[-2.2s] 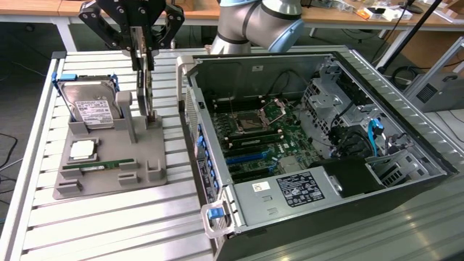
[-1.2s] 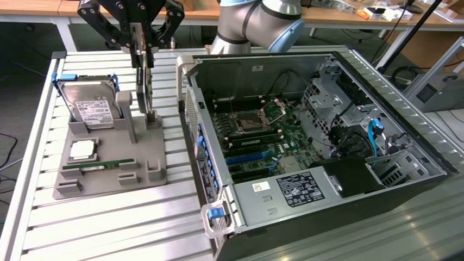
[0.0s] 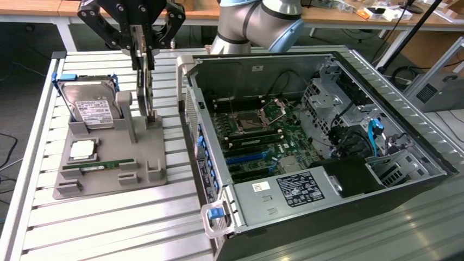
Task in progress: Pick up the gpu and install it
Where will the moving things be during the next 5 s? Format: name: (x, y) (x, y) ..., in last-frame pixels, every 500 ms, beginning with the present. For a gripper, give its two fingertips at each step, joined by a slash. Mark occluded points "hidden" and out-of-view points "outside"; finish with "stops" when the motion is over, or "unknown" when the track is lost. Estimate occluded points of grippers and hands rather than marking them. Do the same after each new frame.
graphics card: (144, 72) (144, 72) (145, 72) (146, 73) (147, 73) (148, 73) (149, 74) (149, 74) (150, 74) stops
gripper: (149, 65)/(138, 65) (150, 66)/(139, 66) (151, 66)/(140, 66) (152, 66)/(141, 67) (153, 67)/(141, 67) (153, 67)/(142, 67) (154, 67)/(143, 67) (155, 67)/(144, 67) (155, 67)/(144, 67) stops

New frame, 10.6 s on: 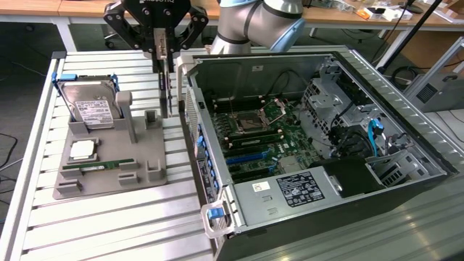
graphics card: (164, 75) (165, 75) (166, 75) (167, 75) (168, 75) (169, 75) (172, 75) (175, 75) stops
gripper: (169, 68)/(158, 68) (170, 68)/(159, 68) (171, 67)/(160, 68) (172, 67)/(161, 68) (173, 67)/(162, 68) (173, 67)/(163, 68) (176, 67)/(165, 68) (178, 67)/(167, 68) stops

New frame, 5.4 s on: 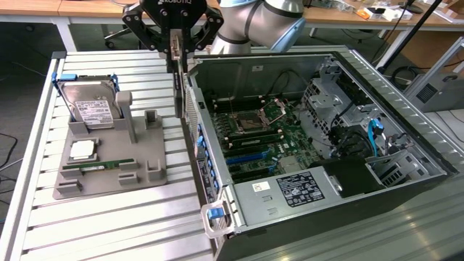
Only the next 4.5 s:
graphics card: (178, 75) (181, 75) (184, 75) (185, 75) (186, 75) (186, 75) (187, 75) (189, 75) stops
gripper: (182, 68)/(172, 68) (186, 68)/(176, 69) (187, 69)/(177, 69) (188, 69)/(177, 69) (189, 69)/(178, 69) (189, 69)/(179, 69) (190, 69)/(180, 69) (192, 69)/(181, 69) stops

